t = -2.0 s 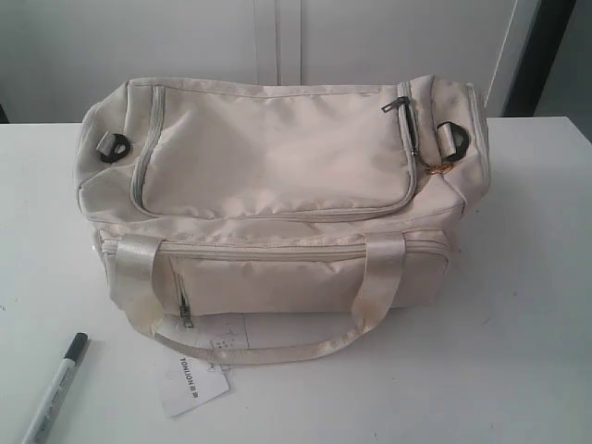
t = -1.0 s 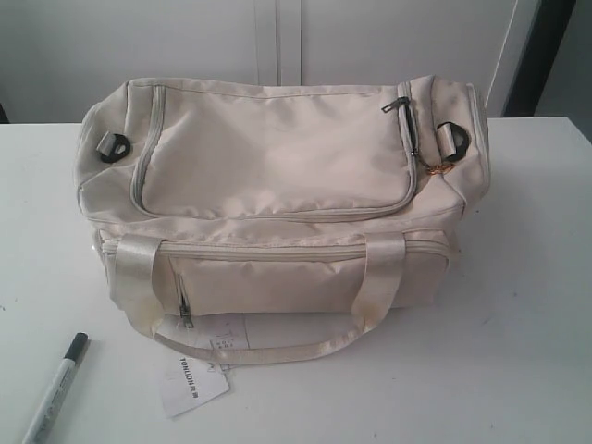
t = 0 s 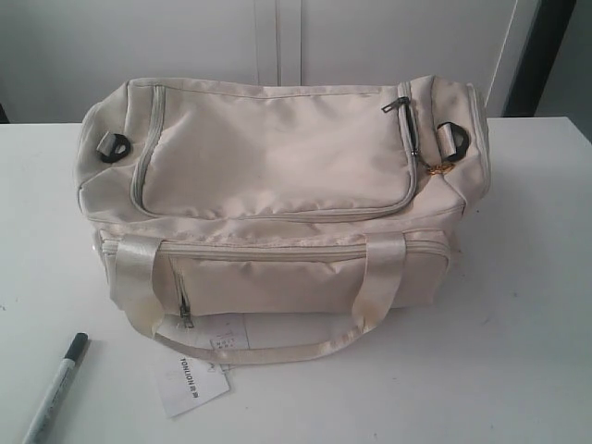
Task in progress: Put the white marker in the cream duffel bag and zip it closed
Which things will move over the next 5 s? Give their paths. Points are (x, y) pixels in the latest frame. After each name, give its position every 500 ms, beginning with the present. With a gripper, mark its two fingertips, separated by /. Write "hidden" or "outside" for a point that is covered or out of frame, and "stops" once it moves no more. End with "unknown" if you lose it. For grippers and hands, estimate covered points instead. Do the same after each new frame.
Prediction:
left gripper: outside outside outside outside outside outside outside outside (42, 205)/(43, 188) (99, 216)/(102, 200) (141, 214)/(146, 199)
right gripper: outside outside (479, 92)/(523, 94) (436, 102)/(500, 105) (431, 105)/(483, 111) (434, 114)/(459, 113) (436, 117)/(449, 114) stops

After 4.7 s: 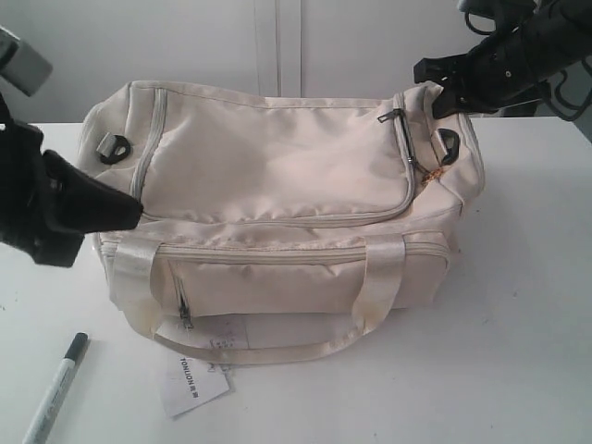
left gripper: (137, 223)/(142, 208) (143, 208)/(149, 193) (149, 193)/(157, 177) (170, 185)/(180, 168) (250, 195)/(263, 179) (332, 183)/(344, 169) (365, 186)/(375, 174) (398, 188)/(407, 178) (425, 193)/(432, 186) (425, 191)/(432, 182) (425, 188)/(433, 177)

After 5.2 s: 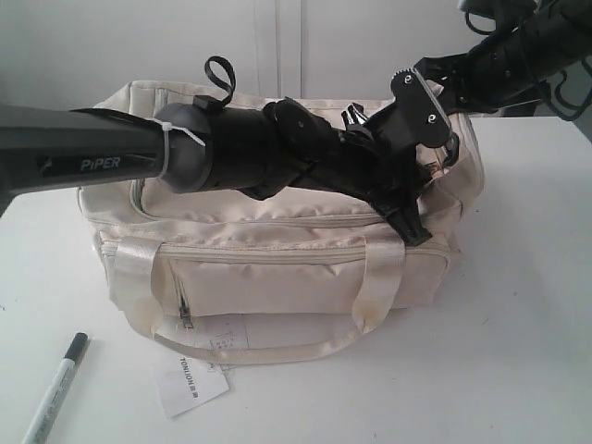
left gripper: (426, 187)/(433, 176) (437, 183)/(444, 175) (425, 189)/(433, 173) (426, 192)/(435, 179) (428, 195)/(437, 185) (430, 198)/(438, 191) (425, 196)/(433, 188) (419, 194)/(427, 186) (421, 211)/(427, 202) (417, 218)/(422, 209) (415, 211)/(421, 202)

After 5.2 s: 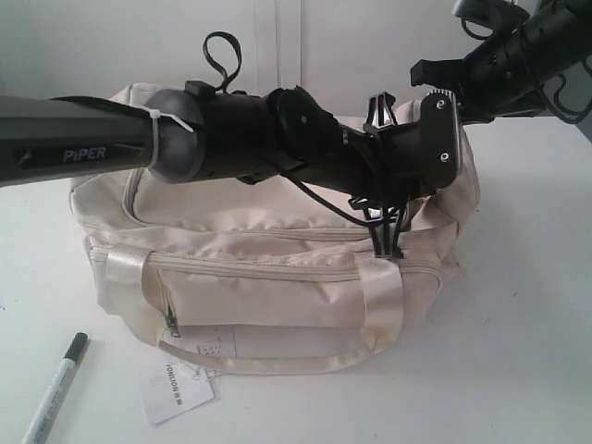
left gripper: (416, 205)/(422, 197) (410, 212)/(416, 204) (404, 218)/(410, 211) (402, 219)/(409, 213) (404, 225)/(412, 219) (400, 235)/(407, 229) (390, 240)/(397, 234) (380, 245)/(388, 239) (371, 252)/(378, 247) (365, 259)/(372, 254) (361, 258)/(369, 252)
right gripper: (433, 123)/(445, 119) (433, 124)/(445, 120) (432, 125)/(444, 122) (432, 126)/(444, 122) (432, 126)/(444, 122) (431, 127)/(443, 123) (430, 128)/(442, 124) (429, 129)/(442, 125) (428, 130)/(441, 126) (427, 127)/(448, 129) (425, 123)/(460, 134)

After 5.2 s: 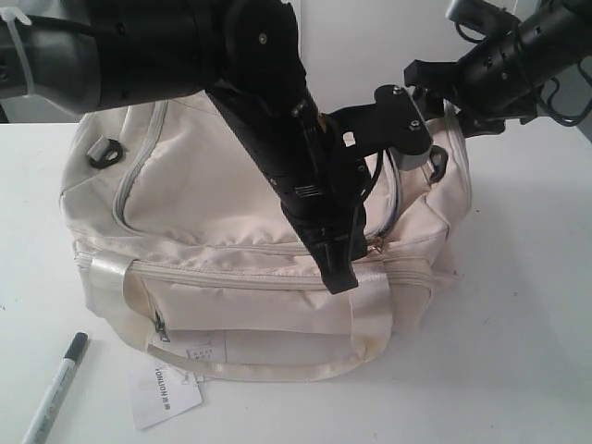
left gripper: (360, 257)/(367, 252) (360, 257)/(367, 252) (360, 257)/(367, 252) (360, 257)/(367, 252) (358, 259)/(366, 253) (348, 265)/(355, 260) (333, 270)/(341, 265) (321, 261)/(328, 255) (306, 257)/(313, 251) (291, 259)/(298, 253) (284, 257)/(292, 252)
right gripper: (424, 121)/(465, 136) (452, 130)/(505, 140) (448, 174)/(499, 188) (423, 200)/(468, 215) (422, 207)/(451, 214) (425, 209)/(445, 212) stops

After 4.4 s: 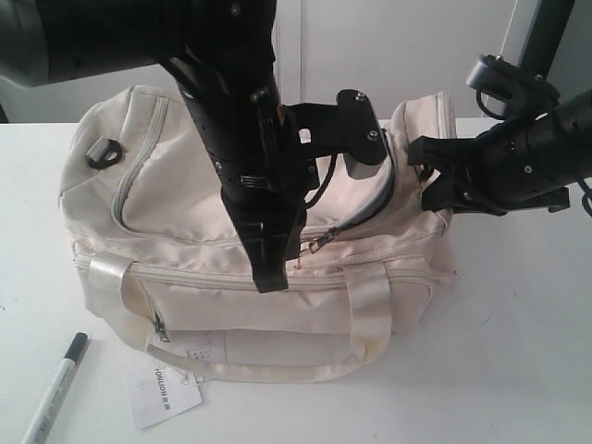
left gripper: (292, 259)/(300, 253) (286, 258)/(293, 252) (279, 256)/(287, 251) (271, 255)/(278, 250) (269, 254)/(277, 249) (274, 250)/(282, 244) (280, 245)/(287, 240) (282, 243)/(289, 238) (284, 239)/(292, 234) (277, 235)/(284, 230) (248, 233)/(256, 227)
right gripper: (424, 208)/(444, 211) (424, 208)/(445, 210) (425, 207)/(445, 210) (425, 207)/(445, 210) (420, 202)/(453, 211) (417, 158)/(466, 177) (400, 140)/(448, 161) (365, 171)/(406, 190) (365, 189)/(400, 202) (380, 190)/(399, 194) (381, 185)/(398, 190)

